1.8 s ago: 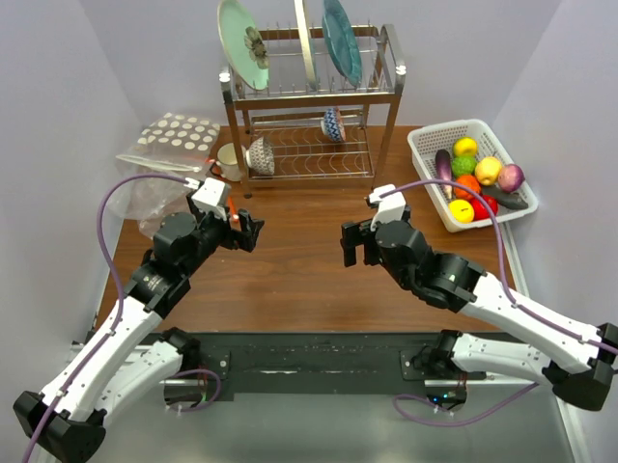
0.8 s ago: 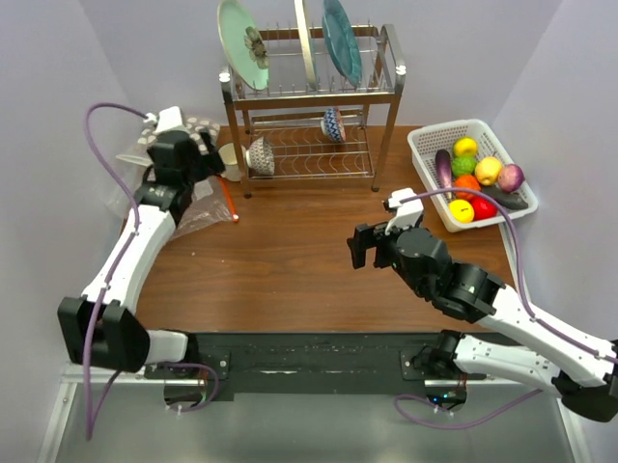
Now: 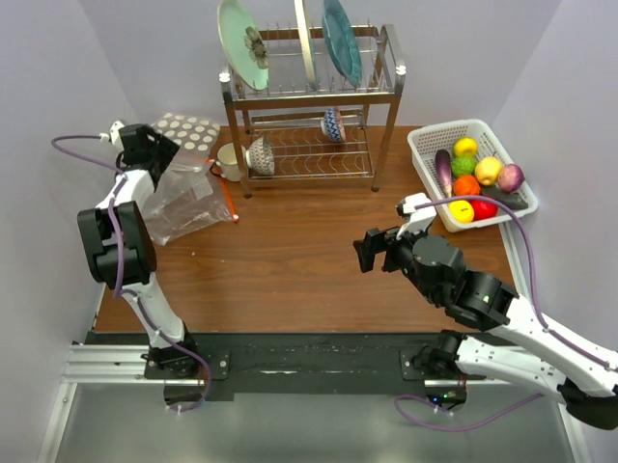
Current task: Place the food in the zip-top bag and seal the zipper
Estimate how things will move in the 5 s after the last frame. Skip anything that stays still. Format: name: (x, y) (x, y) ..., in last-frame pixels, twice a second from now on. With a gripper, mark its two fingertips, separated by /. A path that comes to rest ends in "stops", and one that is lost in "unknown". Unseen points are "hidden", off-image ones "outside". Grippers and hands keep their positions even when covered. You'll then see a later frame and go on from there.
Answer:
polka-dot zip-top bag: (174, 145) (177, 144) (149, 123) (136, 112) (179, 143) (247, 199) (266, 222) (274, 251) (274, 250) (272, 248) (268, 245)
robot's left gripper: (162, 163)/(175, 145) (170, 155)/(173, 149) (162, 137)/(162, 137) (129, 95)/(129, 95) (197, 127)/(197, 127) (271, 203)/(271, 203) (292, 220)/(317, 228) (308, 206)/(333, 215) (284, 227)/(306, 238) (286, 257)/(304, 271) (282, 266)/(296, 278)
robot's right gripper: (355, 241)/(391, 229) (357, 241)/(393, 230) (359, 242)/(395, 231) (356, 244)/(392, 232) (346, 251)/(379, 235) (346, 250)/(380, 236) (360, 251)/(395, 246) (354, 263)/(382, 263) (342, 274)/(363, 279) (361, 263)/(380, 269) (365, 261)/(385, 267)

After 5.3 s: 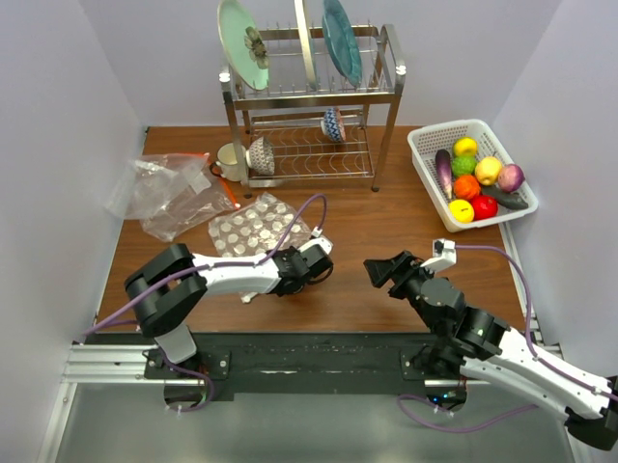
polka-dot zip-top bag: (264, 243) (276, 239) (302, 238) (305, 239) (302, 233) (299, 228) (299, 222) (304, 219) stops
robot's left gripper: (283, 272)/(283, 272) (299, 252)/(299, 252) (309, 251)/(309, 251) (313, 251)/(313, 251) (299, 231)/(299, 231) (267, 203)/(267, 203) (286, 216)/(286, 216) (297, 203)/(297, 203) (302, 211)/(302, 211) stops
robot's right gripper: (365, 261)/(385, 267) (338, 274)/(359, 276) (320, 259)/(337, 259) (326, 257)/(338, 258) (329, 240)/(330, 240) (330, 241)/(330, 241) (324, 248)/(328, 248) (338, 233)/(354, 232) (411, 193)/(426, 199) (446, 179)/(467, 190) (443, 191)/(472, 205)

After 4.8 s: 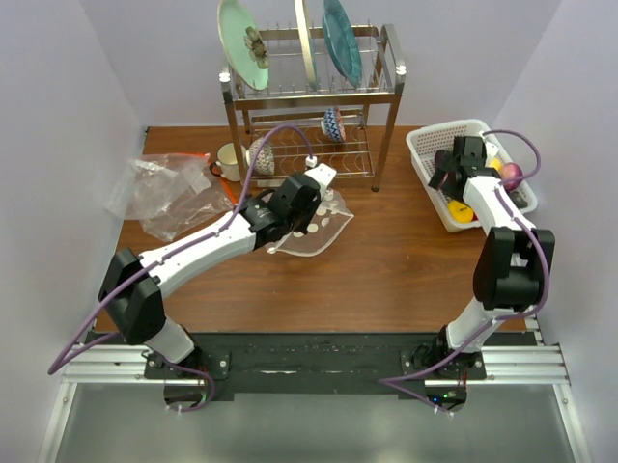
polka-dot zip-top bag: (306, 219) (306, 218) (306, 219) (306, 218) (306, 218) (316, 213) (332, 203) (330, 214) (324, 212) (328, 217) (331, 218)
bright yellow apple: (461, 210) (455, 209) (454, 204) (448, 195) (408, 199) (356, 231) (346, 223) (357, 215) (360, 215) (353, 218) (337, 217)
purple onion: (510, 176) (503, 176) hidden hidden (487, 173) stops
purple eggplant: (443, 173) (435, 173) (426, 175) stops
bumpy green fruit: hidden (451, 165) (439, 162) stops
pale yellow apple: (489, 171) hidden (464, 167) hidden hidden (463, 166) stops
robot's left gripper: (303, 214)/(303, 214) (302, 213)/(302, 213) (302, 214)/(302, 214) (301, 213)/(301, 213) (302, 214)/(302, 214) (314, 208)/(314, 208) (331, 201)/(331, 201) (339, 211)/(339, 211) (351, 202)/(351, 202) (357, 205)/(357, 205) (348, 198)/(348, 198)
robot's right gripper: (441, 188)/(471, 202) (444, 196)/(472, 211) (450, 192)/(470, 205) (449, 176)/(470, 189) (413, 181)/(432, 190) (346, 219)/(363, 220) (339, 210)/(354, 210) (350, 202)/(368, 203) (352, 201)/(371, 203) (352, 202)/(370, 208) (353, 202)/(376, 208)

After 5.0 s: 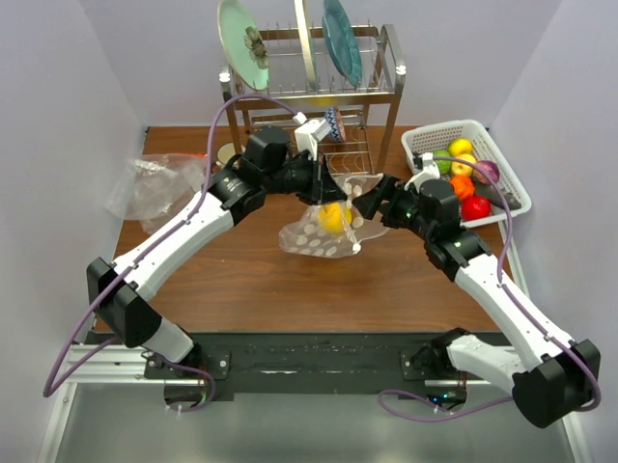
polka-dot zip-top bag: (331, 218) (342, 217) (341, 210) (338, 197) (302, 200) (296, 201) stops
bright yellow apple: (335, 216) (340, 225) (331, 225) (337, 215) (277, 212) (268, 212) stops
small orange pumpkin: (461, 187) (461, 187) (461, 187) (461, 187) (461, 187) (461, 187) hidden hidden (459, 188) (458, 188) (456, 170)
robot's left gripper: (347, 196)/(347, 196) (339, 200)/(339, 200) (335, 196)/(335, 196) (312, 184)/(312, 184) (288, 191)/(288, 191) (285, 195)/(285, 195) stops
robot's right gripper: (354, 201)/(377, 206) (368, 199)/(393, 201) (375, 218)/(382, 218) (363, 198)/(387, 199) (359, 199)/(391, 199) (397, 186)/(431, 195) (429, 177)/(460, 193) (443, 174)/(472, 188) (443, 179)/(472, 190) (452, 183)/(473, 192) (447, 161)/(471, 172)

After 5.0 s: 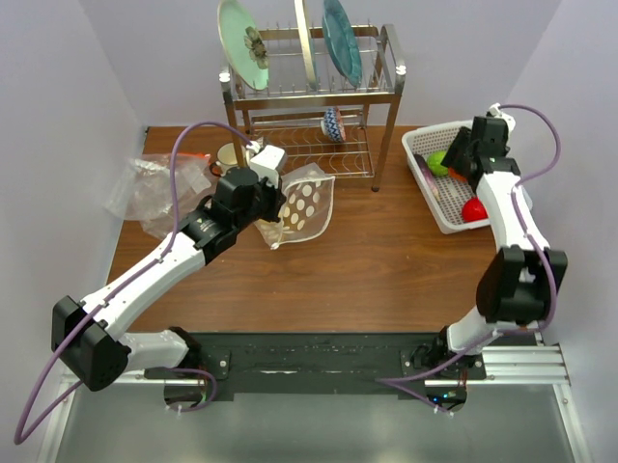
polka-dot zip-top bag: (295, 205) (295, 205) (308, 199) (313, 213) (322, 222) (332, 228) (330, 231) (320, 218) (313, 208) stops
bright yellow apple: (268, 213) (268, 213) (295, 216) (296, 233) (300, 244) (313, 254) (310, 263) (301, 248) (293, 237) stops
small orange pumpkin: (460, 170) (363, 184) (316, 212) (322, 204) (335, 203) (341, 208) (328, 238) (319, 225) (311, 215) (308, 218) (307, 219)
robot's left gripper: (284, 197)/(284, 197) (285, 197)/(285, 197) (295, 192)/(295, 192) (310, 201)/(310, 201) (323, 208)/(323, 208) (331, 213)/(331, 213) (326, 209)/(326, 209) (310, 197)/(310, 197) (302, 195)/(302, 195) (298, 200)/(298, 200) (295, 201)/(295, 201)
robot's right gripper: (451, 161)/(475, 172) (354, 193)/(375, 188) (309, 221)/(326, 210) (313, 215)/(333, 206) (321, 217)/(343, 211) (330, 206)/(356, 202) (338, 205)/(368, 202) (363, 191)/(399, 189) (392, 179)/(433, 182) (439, 166)/(474, 179) (472, 168)/(500, 187)

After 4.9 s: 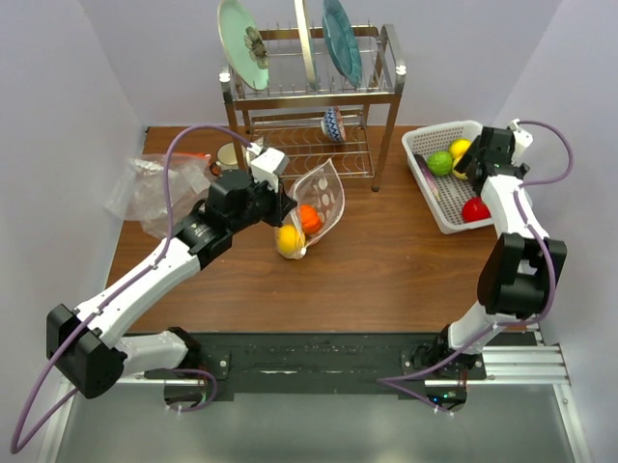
purple onion: hidden (486, 174) (486, 174) (479, 149) (395, 165) (326, 192) (313, 214) (301, 235) (296, 240) stops
robot's right gripper: (468, 170)/(497, 188) (476, 158)/(502, 176) (479, 167)/(499, 183) (474, 141)/(496, 158) (382, 161)/(406, 166) (311, 199)/(332, 192) (295, 200)/(322, 192) (314, 181)/(346, 173) (378, 154)/(415, 157) (428, 159)/(462, 172) (448, 178)/(480, 191)

